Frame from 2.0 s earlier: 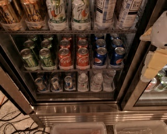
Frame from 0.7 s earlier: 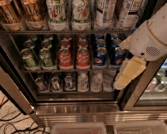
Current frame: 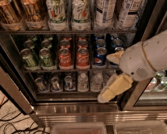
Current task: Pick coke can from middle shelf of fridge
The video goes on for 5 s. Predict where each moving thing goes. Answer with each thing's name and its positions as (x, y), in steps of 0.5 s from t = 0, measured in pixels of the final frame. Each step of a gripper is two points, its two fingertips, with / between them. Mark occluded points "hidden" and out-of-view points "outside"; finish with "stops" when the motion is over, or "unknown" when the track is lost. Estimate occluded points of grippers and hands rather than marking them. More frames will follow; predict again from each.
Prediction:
robot gripper with yellow fingers: (107, 57)/(100, 100) (97, 62)/(88, 106) (87, 64)/(73, 107) (85, 62)/(70, 105) (89, 60)/(69, 100) (94, 58)/(70, 94) (99, 55)/(73, 89) (99, 57)/(73, 89) (100, 60)/(73, 89) (100, 61)/(71, 89) (98, 62)/(68, 90)

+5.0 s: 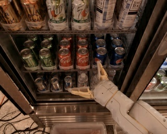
robot gripper with yellow fingers: (98, 62)/(68, 90) (101, 62)/(71, 88) (107, 65)/(76, 89) (106, 69)/(76, 93) (102, 71)/(74, 95) (100, 70)/(73, 94) (103, 68)/(75, 91) (102, 68)/(75, 90) (97, 70)/(78, 86) (94, 70)/(80, 82) (95, 67)/(80, 80)

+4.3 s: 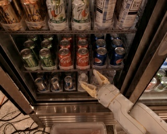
robot gripper with yellow fingers: (94, 71)/(80, 82) (95, 68)/(80, 80) (96, 65)/(80, 78) (95, 63)/(79, 76) (93, 60)/(77, 73) (91, 58)/(75, 71) (90, 56)/(75, 68) (90, 54)/(74, 65) (90, 53)/(74, 64) (89, 52)/(73, 64) (89, 52)/(73, 62)

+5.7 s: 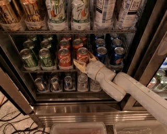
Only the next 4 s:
red Coca-Cola can: (82, 57) (82, 57) (81, 56) (80, 55) (78, 54) (79, 59) (80, 63) (78, 69) (78, 76)
red Coca-Cola can: (79, 48) (79, 48) (80, 48) (81, 49) (83, 53) (83, 55) (83, 57) stops
red Coca-Cola can: (82, 41) (82, 41) (82, 41) (82, 42) (82, 44) (82, 47) (82, 49) stops
robot gripper with yellow fingers: (88, 52)/(74, 60) (87, 51)/(73, 59) (86, 50)/(73, 58) (85, 50)/(72, 58) (82, 49)/(69, 59) (83, 54)/(70, 65) (83, 58)/(71, 70) (82, 63)/(70, 77) (80, 69)/(69, 86)

